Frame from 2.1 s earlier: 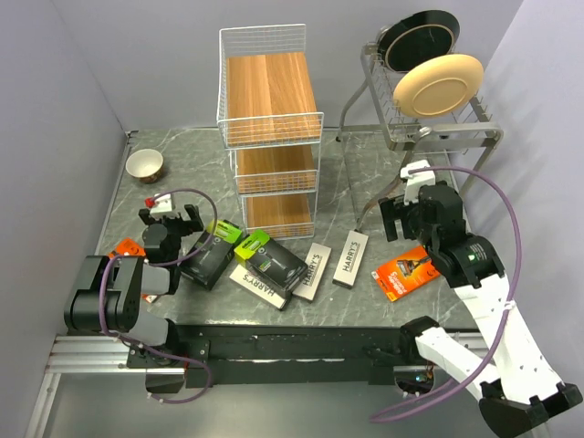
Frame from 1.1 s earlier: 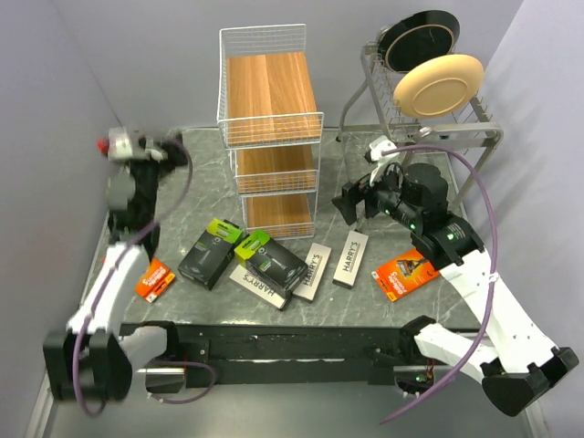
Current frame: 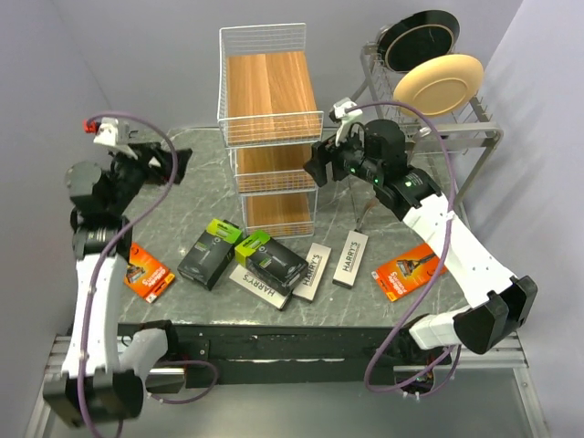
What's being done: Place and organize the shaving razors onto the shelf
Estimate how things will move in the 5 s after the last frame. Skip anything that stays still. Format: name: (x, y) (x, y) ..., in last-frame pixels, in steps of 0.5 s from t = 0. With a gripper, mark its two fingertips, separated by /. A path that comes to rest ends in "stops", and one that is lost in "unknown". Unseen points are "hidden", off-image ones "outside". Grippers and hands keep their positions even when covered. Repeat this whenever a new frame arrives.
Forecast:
three-tier wire and wood shelf: (271, 133) (262, 132) (252, 131) (250, 129) (245, 124) (237, 119) (237, 118) (238, 118) (240, 116) (249, 111) (255, 109)
black and green razor box: (211, 254) (209, 253) (204, 253) (198, 252) stops
robot's left gripper: (161, 143)/(190, 149) (193, 180)/(208, 188) (182, 152)/(202, 162) (181, 136)/(189, 139) (184, 113)/(189, 114) (151, 96)/(175, 103) (153, 124)/(180, 127) (174, 148)/(178, 147) (180, 139)/(183, 138) (196, 117)/(202, 116) (190, 116)/(205, 110)
robot's right gripper: (303, 166)/(327, 151) (288, 171)/(302, 161) (243, 156)/(255, 150) (245, 160)/(259, 151) (307, 155)/(333, 144) (289, 133)/(314, 127) (297, 101)/(318, 96) (304, 109)/(304, 109) (308, 118)/(308, 118) (316, 131)/(316, 131) (316, 143)/(316, 143)

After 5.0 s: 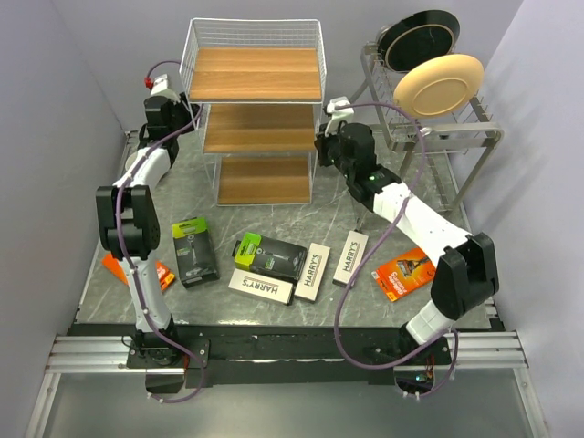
black and green razor box: (270, 257) (270, 257) (270, 257) (270, 257) (270, 257) (270, 257) (270, 257) (262, 254) (251, 251) (244, 244) (248, 240)
robot's left gripper: (192, 116)/(206, 111) (145, 138)/(169, 120) (148, 176)/(174, 166) (174, 225)/(195, 210) (211, 230)/(223, 220) (223, 234)/(235, 229) (231, 242)/(239, 239) (239, 248)/(240, 248) (218, 238)/(218, 238) (208, 234)/(208, 234) (210, 233)/(210, 233)
robot's right gripper: (316, 142)/(316, 142) (315, 141)/(338, 134) (319, 203)/(342, 187) (272, 240)/(285, 216) (275, 263)/(281, 234) (277, 259)/(284, 230) (278, 247)/(287, 219) (277, 246)/(287, 218) (277, 247)/(286, 219) (271, 259)/(276, 230) (270, 254)/(273, 225)

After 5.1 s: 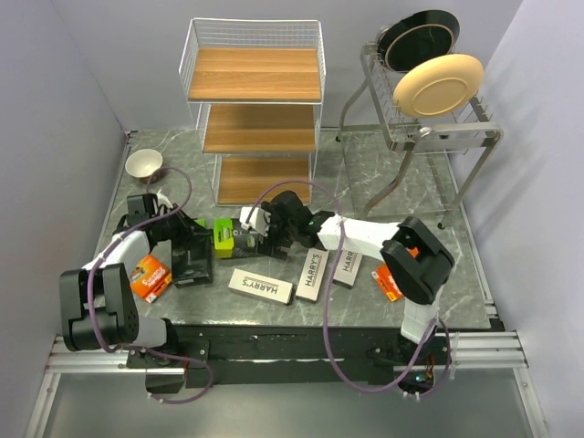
black and green razor box: (249, 239) (247, 231) (246, 228) (247, 227) (250, 227) (259, 224) (257, 220) (246, 212) (235, 193) (234, 194) (233, 198)
robot's left gripper: (211, 232)/(211, 232) (225, 233)/(225, 233) (225, 245)/(235, 236) (215, 228)/(229, 221) (219, 238)/(234, 229) (232, 235)/(246, 228) (233, 241)/(242, 234) (231, 230)/(237, 222) (221, 209)/(226, 196) (209, 222)/(219, 200) (195, 235)/(206, 216)
robot's right gripper: (269, 250)/(274, 222) (274, 221)/(289, 197) (274, 200)/(299, 195) (260, 228)/(281, 234) (264, 232)/(272, 237) (274, 233)/(282, 238) (280, 230)/(291, 236) (282, 226)/(296, 229) (277, 228)/(291, 229) (250, 222)/(263, 215) (242, 236)/(242, 236)

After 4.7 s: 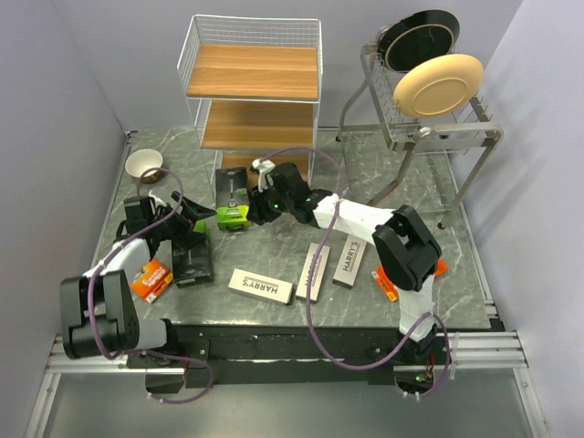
black and green razor box: (233, 198) (233, 198) (233, 195) (233, 190) (234, 187) (234, 184) (237, 177) stops
black and green razor box: (191, 253) (191, 253) (191, 253) (191, 253) (191, 253) (191, 253) (191, 253) (191, 253) (191, 253) (207, 247) (215, 239)
robot's left gripper: (203, 234)/(214, 212) (193, 234)/(201, 221) (190, 235)/(198, 221) (191, 244)/(201, 226) (189, 242)/(200, 223) (185, 238)/(194, 219) (185, 237)/(194, 217) (167, 228)/(182, 204) (168, 270)/(183, 245) (199, 269)/(215, 247) (237, 248)/(253, 231)
robot's right gripper: (247, 219)/(254, 214) (234, 240)/(234, 240) (236, 222)/(236, 222) (227, 207)/(227, 207) (228, 208)/(228, 208) (227, 211)/(227, 211) (239, 196)/(239, 196) (246, 216)/(252, 203) (209, 238)/(219, 221) (234, 241)/(246, 224) (265, 224)/(280, 209)

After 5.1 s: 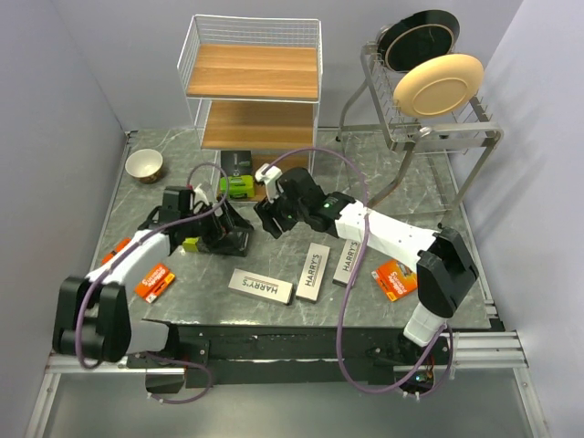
black and green razor box: (215, 237) (215, 235) (215, 234) (216, 234) (226, 242) (245, 247) (253, 248) (255, 245) (251, 242) (253, 243) (257, 243)
white Harry's box: (260, 287) (260, 287) (260, 287) (260, 287) (260, 287) (270, 294) (276, 299) (280, 303) stops
robot's left gripper: (235, 243)/(252, 228) (182, 212)/(203, 198) (185, 219)/(202, 205) (191, 215)/(202, 206) (192, 232)/(201, 224) (221, 249)/(235, 242) (228, 250)/(235, 246) (235, 252)/(239, 249) (230, 251)/(233, 248) (233, 249)/(235, 247) (237, 250)/(238, 248)
robot's right gripper: (265, 227)/(279, 212) (256, 236)/(274, 222) (252, 246)/(265, 238) (241, 264)/(244, 261) (258, 251)/(259, 250) (287, 232)/(288, 231) (288, 244)/(305, 233) (281, 244)/(301, 245) (258, 252)/(277, 255) (253, 255)/(269, 257) (252, 257)/(271, 263)

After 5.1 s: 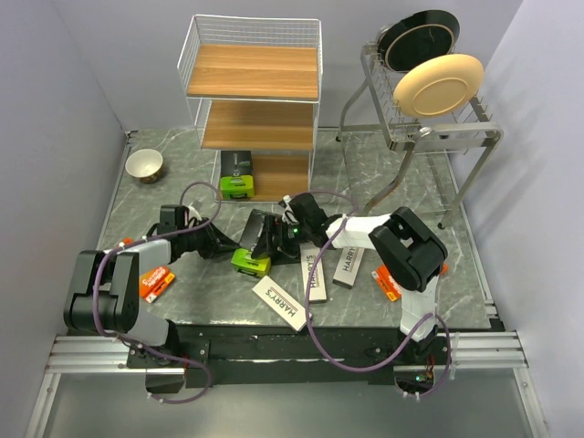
black and green razor box: (257, 244) (252, 240) (251, 236) (257, 229) (263, 214) (268, 203) (271, 199) (275, 198) (284, 195) (283, 186) (281, 185)
robot's left gripper: (236, 250)/(237, 248) (229, 249)/(230, 247) (231, 250)/(232, 249) (231, 254)/(232, 253) (236, 261)/(237, 260) (254, 255)/(255, 255) (264, 245)/(264, 245) (272, 232)/(273, 232) (276, 222)/(277, 222) (290, 208)/(291, 208) (258, 216)/(258, 216)
robot's right gripper: (251, 257)/(270, 263) (248, 256)/(268, 261) (245, 250)/(256, 254) (258, 247)/(269, 250) (274, 234)/(278, 241) (273, 215)/(277, 223) (271, 207)/(277, 217) (273, 208)/(280, 217) (275, 214)/(288, 229) (282, 214)/(297, 224) (292, 214)/(299, 213)

